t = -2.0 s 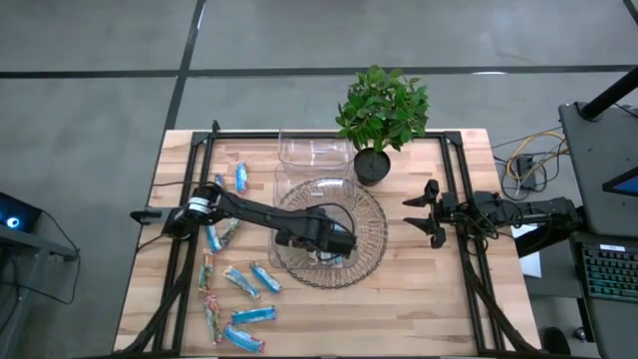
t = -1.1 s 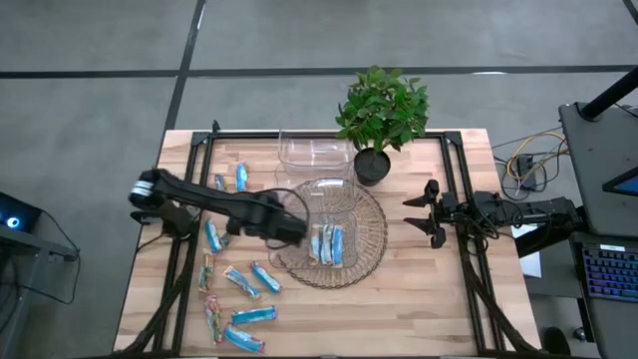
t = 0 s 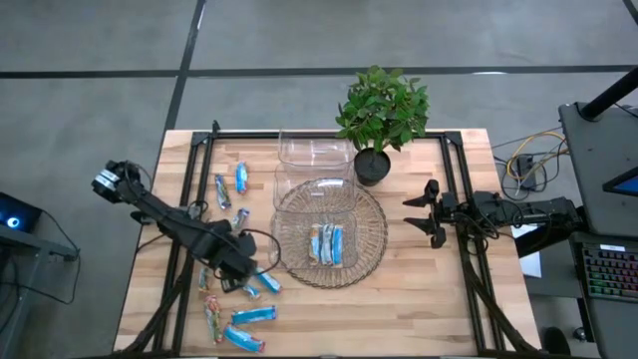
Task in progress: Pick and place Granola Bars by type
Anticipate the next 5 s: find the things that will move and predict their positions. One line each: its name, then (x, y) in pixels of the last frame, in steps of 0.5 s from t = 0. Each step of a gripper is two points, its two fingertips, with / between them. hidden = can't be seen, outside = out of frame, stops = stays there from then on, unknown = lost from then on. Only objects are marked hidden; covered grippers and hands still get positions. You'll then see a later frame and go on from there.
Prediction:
blue and silver granola bar: (242, 282) (242, 282) (242, 282) (242, 282) (246, 280) (256, 265) (266, 249) (296, 227) hidden (301, 239) hidden
robot's left gripper: (233, 254)/(236, 266) (227, 268)/(225, 281) (232, 269)/(228, 281) (237, 272)/(232, 283) (236, 280)/(236, 281) (238, 283)/(238, 284) (262, 261)/(263, 261) (298, 228)/(299, 228) (313, 238)/(314, 238) (304, 246)/(305, 246) (295, 247)/(295, 247)

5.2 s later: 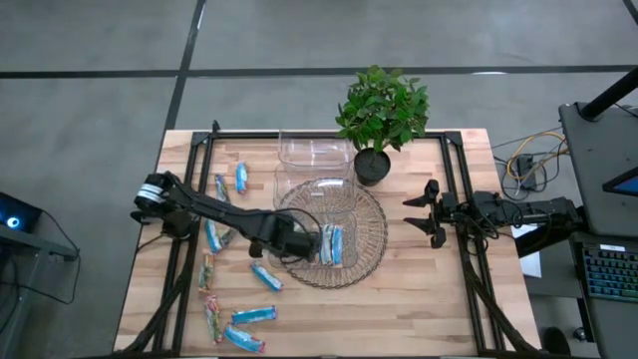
robot's left gripper: (294, 247)/(295, 247) (301, 250)/(301, 250) (298, 252)/(299, 252) (294, 255)/(300, 255) (287, 231)/(293, 232) (238, 234)/(244, 237) (214, 245)/(227, 251) (203, 259)/(219, 263) (203, 268)/(217, 272) (198, 269)/(213, 273) (199, 270)/(208, 272)

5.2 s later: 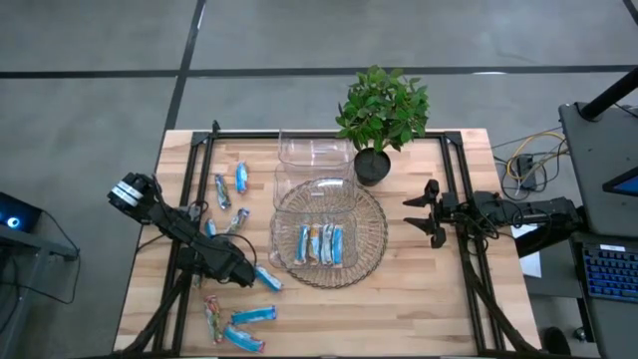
green and brown granola bar: (200, 268) hidden hidden (265, 240) (289, 242) (290, 244) stops
robot's left gripper: (202, 271)/(207, 272) (213, 276)/(213, 276) (230, 256)/(230, 256) (270, 240)/(270, 240) (288, 241)/(288, 241) (291, 243)/(291, 243) (291, 248)/(291, 248) (285, 246)/(295, 248) (290, 210)/(301, 212) (258, 158)/(270, 158) (237, 164)/(248, 164)

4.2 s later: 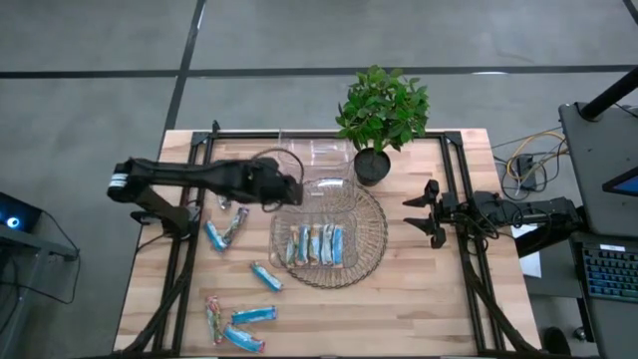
blue granola bar: hidden hidden (241, 177) (242, 177) (243, 177) (248, 158) (260, 128) (277, 120) (293, 135) (294, 144) (294, 146)
robot's left gripper: (275, 188)/(287, 189) (243, 152)/(255, 152) (229, 169)/(240, 168) (233, 178)/(244, 177) (242, 186)/(243, 185) (250, 165)/(251, 165) (260, 137)/(261, 136) (275, 132)/(276, 132) (291, 145)/(292, 145) (293, 153)/(294, 153) (292, 155)/(296, 155)

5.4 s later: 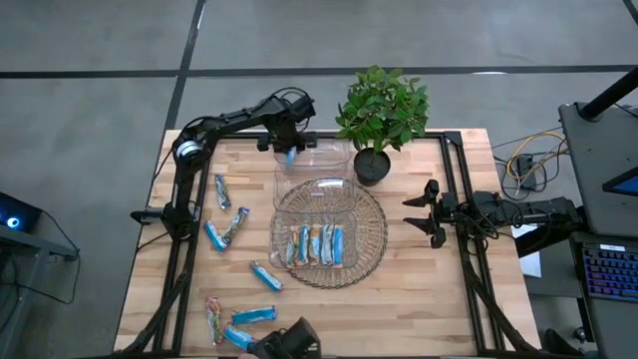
robot's left gripper: (288, 153)/(296, 153) (289, 133)/(297, 134) (266, 145)/(274, 149) (237, 183)/(246, 186) (234, 201)/(244, 201) (231, 207)/(240, 203) (222, 217)/(231, 213) (209, 233)/(217, 228) (209, 236)/(217, 231) stops

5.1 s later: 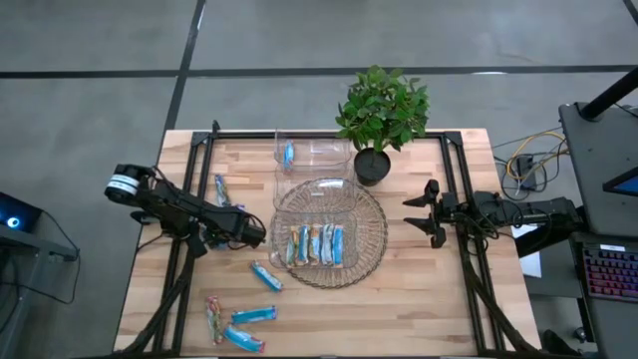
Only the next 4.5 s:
blue granola bar: (213, 235) hidden hidden hidden hidden (300, 139) (299, 149) (301, 150) (301, 150) (298, 155)
robot's left gripper: (213, 238)/(217, 235) (219, 229)/(219, 229) (234, 210)/(234, 210) (250, 182)/(250, 182) (284, 144)/(284, 144) (299, 143)/(299, 143) (300, 153)/(300, 153) stops

